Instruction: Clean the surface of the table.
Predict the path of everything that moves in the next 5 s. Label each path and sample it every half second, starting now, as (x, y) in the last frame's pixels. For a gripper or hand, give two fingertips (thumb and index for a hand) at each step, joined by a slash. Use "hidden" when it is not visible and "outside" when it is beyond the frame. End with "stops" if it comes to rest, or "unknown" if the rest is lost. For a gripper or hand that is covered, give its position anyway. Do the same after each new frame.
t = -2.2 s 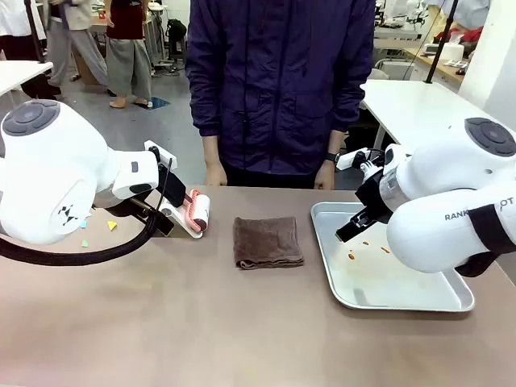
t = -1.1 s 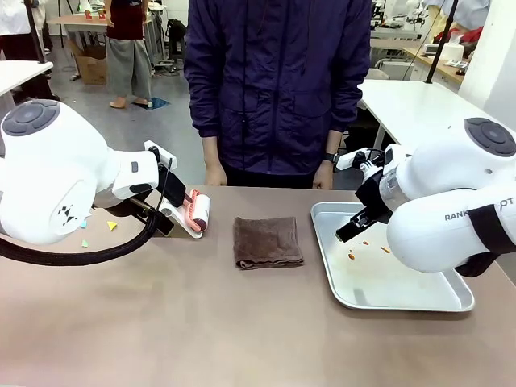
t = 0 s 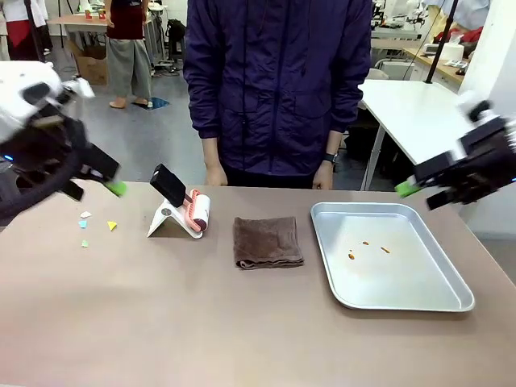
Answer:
robot's left gripper: (126, 196)/(88, 199) (22, 138)/outside outside outside outside outside (48, 120)/(27, 151) (121, 151)/(98, 174) (142, 165)/(120, 187) (143, 168)/(120, 189) (153, 167)/(131, 187)
robot's right gripper: (425, 207)/(397, 194) (513, 199)/(504, 161) outside outside outside outside (476, 206)/(446, 185) (382, 190)/(349, 182) (315, 227)/(285, 221) (317, 229)/(286, 224) (311, 229)/(281, 221)

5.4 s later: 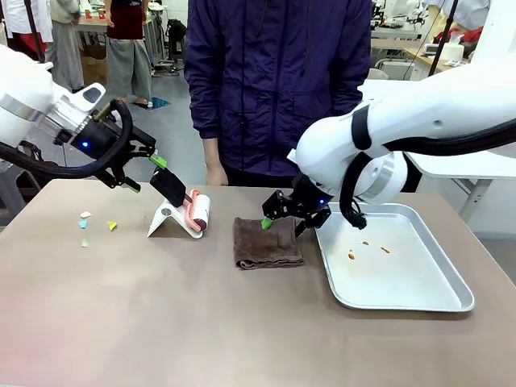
pink lint roller with black handle: (184, 201) (184, 201) (184, 201) (184, 201) (184, 201) (185, 195) (187, 185) (189, 175) (181, 159) (125, 159) (41, 169)
brown cloth: (267, 243) (267, 243) (267, 243) (267, 243) (268, 243) (269, 242) (270, 240) (271, 238) (282, 220) (320, 205) (403, 197)
robot's left gripper: (166, 168)/(142, 190) (174, 170)/(151, 191) (175, 172)/(153, 193) (173, 175)/(155, 193) (174, 178)/(163, 188) (173, 182)/(168, 187) (172, 182)/(167, 187) (173, 170)/(169, 176) (166, 142)/(163, 149) (94, 142)/(93, 151) outside
robot's right gripper: (295, 235)/(265, 227) (297, 242)/(266, 236) (300, 240)/(267, 235) (302, 241)/(269, 236) (289, 244)/(280, 243) (287, 242)/(279, 241) (284, 242)/(281, 242) (282, 239)/(279, 239) (275, 199)/(273, 197) (332, 206)/(332, 204) (423, 180)/(424, 177)

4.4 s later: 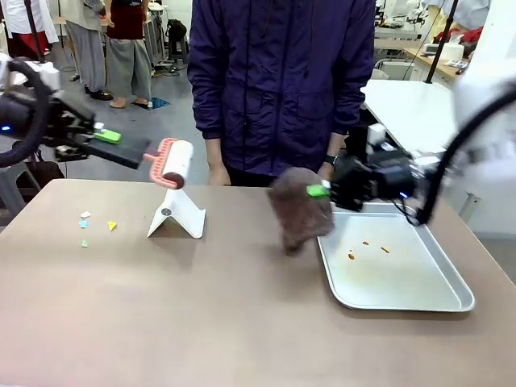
pink lint roller with black handle: (145, 156) (44, 168) (31, 172) (18, 177) (5, 181) (5, 181) (5, 181) (6, 185) (9, 204) (16, 219) (28, 229)
brown cloth: (301, 207) (397, 196) (427, 201) (456, 206) (486, 211) stops
hand on the left: (228, 188)/(223, 198) (224, 185)/(218, 194) (224, 185)/(217, 193) (223, 184)/(217, 192) (223, 184)/(216, 191) (200, 174)/(184, 179) (177, 164)/(151, 167) (159, 156)/(125, 158) (158, 158)/(124, 160) (158, 159)/(125, 162) (159, 160)/(126, 164)
robot's left gripper: (115, 140)/(114, 149) outside outside outside outside outside outside outside outside outside outside
robot's right gripper: (312, 198)/(312, 196) (408, 183)/(408, 180) (487, 188)/(488, 185) (505, 200)/(507, 197) stops

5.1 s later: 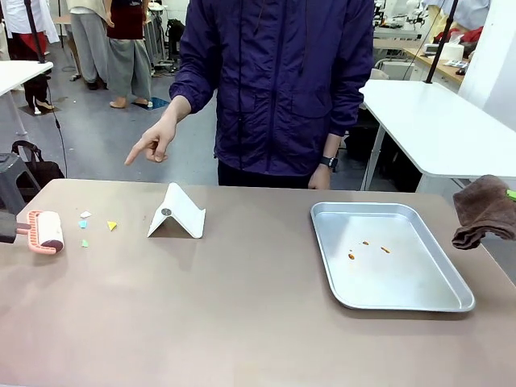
pink lint roller with black handle: (30, 231) (36, 227) (41, 224) (60, 217) (70, 214) (94, 206) (94, 198) (42, 128) hidden hidden (11, 206)
white paper scrap: (85, 214) (85, 214) (85, 214) hidden hidden (120, 194) hidden (69, 107) hidden hidden (22, 181)
blue paper scrap: (82, 224) (82, 224) (82, 224) hidden hidden (126, 201) hidden (78, 119) hidden hidden (26, 196)
hand on the left: (159, 160)/(126, 164) (159, 162)/(126, 166) (158, 162)/(125, 166) (185, 159)/(173, 162) (206, 187)/(200, 198) (195, 189)/(189, 199) (193, 186)/(186, 196) (197, 184)/(191, 193) (200, 184)/(194, 192) (208, 184)/(202, 191) (222, 183)/(216, 191)
hand on the right: (309, 189)/(314, 199) (310, 190)/(316, 200) (310, 190)/(316, 200) (308, 190)/(314, 200) (295, 189)/(301, 199) (297, 190)/(302, 200) (295, 189)/(301, 199) (291, 188)/(296, 197) (294, 187)/(299, 196) (300, 187)/(306, 195) (310, 188)/(316, 196)
robot's left gripper: outside outside (8, 216)/(5, 224) (38, 210)/(34, 217) (48, 208)/(45, 215) (74, 200)/(70, 207) (73, 189)/(71, 197) outside outside outside outside

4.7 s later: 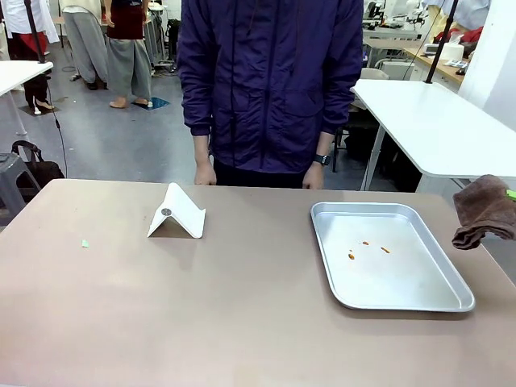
pink lint roller with black handle: hidden (11, 206) (26, 238) (41, 248) (55, 243) (69, 238) (70, 224) (36, 196) (11, 184) stops
white paper scrap: hidden (22, 181) hidden hidden hidden hidden (106, 207) hidden hidden (11, 161) (11, 161)
blue paper scrap: hidden (26, 196) hidden hidden hidden (109, 234) (108, 221) (56, 182) hidden (5, 173) (5, 173)
green paper scrap: (85, 244) (85, 244) (85, 244) (91, 242) (101, 239) (112, 236) (114, 222) hidden hidden hidden hidden
hand on the left: (214, 183)/(208, 190) (227, 184)/(221, 192) (228, 185)/(222, 193) (231, 185)/(224, 193) (234, 185)/(227, 193) (237, 185)/(230, 193) (229, 186)/(223, 195) (225, 188)/(218, 198) (225, 190)/(219, 200) (228, 191)/(221, 201) (231, 191)/(224, 201)
hand on the right: (304, 187)/(310, 195) (314, 188)/(320, 197) (315, 188)/(321, 197) (318, 189)/(323, 198) (322, 190)/(328, 198) (326, 190)/(332, 199) (315, 190)/(321, 200) (310, 191)/(316, 201) (312, 192)/(317, 201) (314, 193)/(320, 202) (317, 192)/(323, 202)
robot's left gripper: outside outside outside outside (6, 236)/(2, 243) (43, 228)/(38, 235) (53, 215)/(49, 221) outside outside outside outside

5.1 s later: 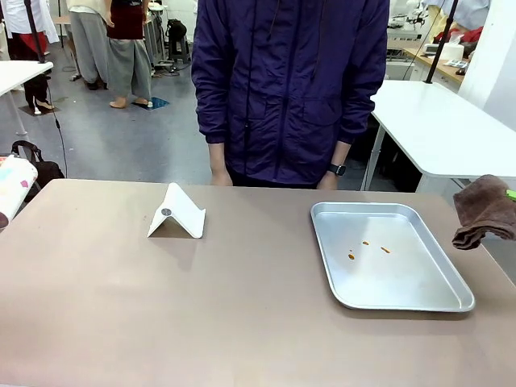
brown cloth: (486, 211) (455, 221) (435, 230) (413, 237) (390, 243) (367, 249) (362, 249) (362, 248) (393, 245) (401, 231) (389, 189)
robot's right gripper: (504, 199)/(506, 195) (464, 212)/(463, 209) (435, 219)/(433, 217) (421, 232)/(419, 230) (391, 243)/(389, 241) (356, 247)/(354, 246) (331, 256)/(329, 254) (350, 246)/(348, 244) (383, 241)/(382, 239) (397, 219)/(396, 216) (393, 176)/(395, 173)

